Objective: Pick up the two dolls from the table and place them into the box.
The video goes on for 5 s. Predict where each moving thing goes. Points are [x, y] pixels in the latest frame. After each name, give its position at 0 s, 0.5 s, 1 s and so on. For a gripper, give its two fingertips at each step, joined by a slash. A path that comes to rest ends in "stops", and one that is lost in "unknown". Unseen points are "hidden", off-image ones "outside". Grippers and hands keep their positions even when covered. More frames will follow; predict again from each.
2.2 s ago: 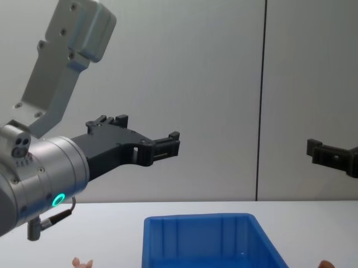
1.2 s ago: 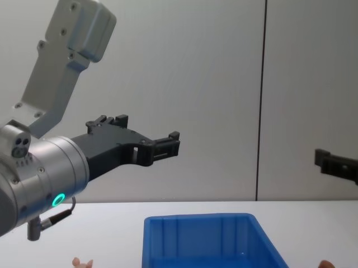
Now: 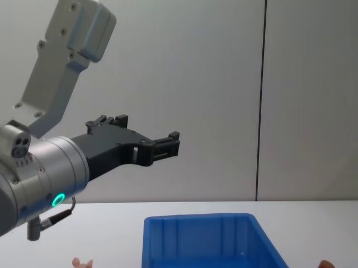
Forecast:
blue toy duck: hidden hidden hidden hidden hidden [353, 210] [309, 181] [264, 200] hidden hidden hidden
right gripper: outside outside outside outside outside [343, 206]/[357, 194] [304, 195]/[324, 185] [259, 216]/[278, 201] [234, 238]/[258, 212] [257, 241]/[286, 213] [297, 240]/[329, 214]

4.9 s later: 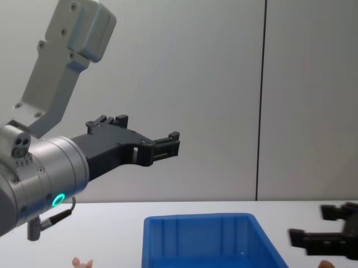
brown toy horse: [327, 265] [327, 265] [327, 265] [327, 265] [324, 253] [321, 242] [277, 213] [227, 243] [191, 259] [183, 262] [183, 262]
left gripper: [123, 121]/[176, 139] [123, 121]/[176, 139] [123, 121]/[176, 139] [123, 121]/[176, 139] [123, 121]/[176, 139] [123, 121]/[176, 139] [123, 121]/[176, 139] [123, 121]/[176, 139] [123, 121]/[176, 139] [123, 121]/[176, 139] [105, 147]/[159, 166]
right gripper: [291, 238]/[323, 212] [319, 246]/[350, 221] outside [344, 267]/[354, 261] [331, 259]/[348, 247] [318, 251]/[341, 233] [277, 205]/[299, 187] [228, 193]/[247, 173] [232, 208]/[259, 180] [271, 225]/[298, 196] [289, 232]/[316, 203]

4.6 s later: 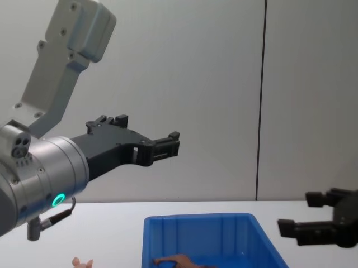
brown toy horse: [183, 262] [183, 262] [183, 262] [183, 262] [183, 262] [183, 262] [183, 262] [183, 262] [183, 262] [194, 262] [200, 262]
pink toy pig: [82, 264] [82, 264] [82, 264] [82, 264] [82, 264] [82, 264] [84, 264] [88, 248] [120, 209] [160, 231] [172, 258]
left gripper: [123, 121]/[176, 139] [101, 154]/[155, 173] [78, 187]/[134, 206] [60, 213]/[117, 233] outside outside outside [74, 239]/[98, 248] [104, 211]/[128, 220] [142, 187]/[174, 201] [150, 174]/[197, 193]
right gripper: [280, 228]/[308, 199] [291, 233]/[318, 204] [301, 238]/[328, 209] [310, 242]/[337, 213] stops

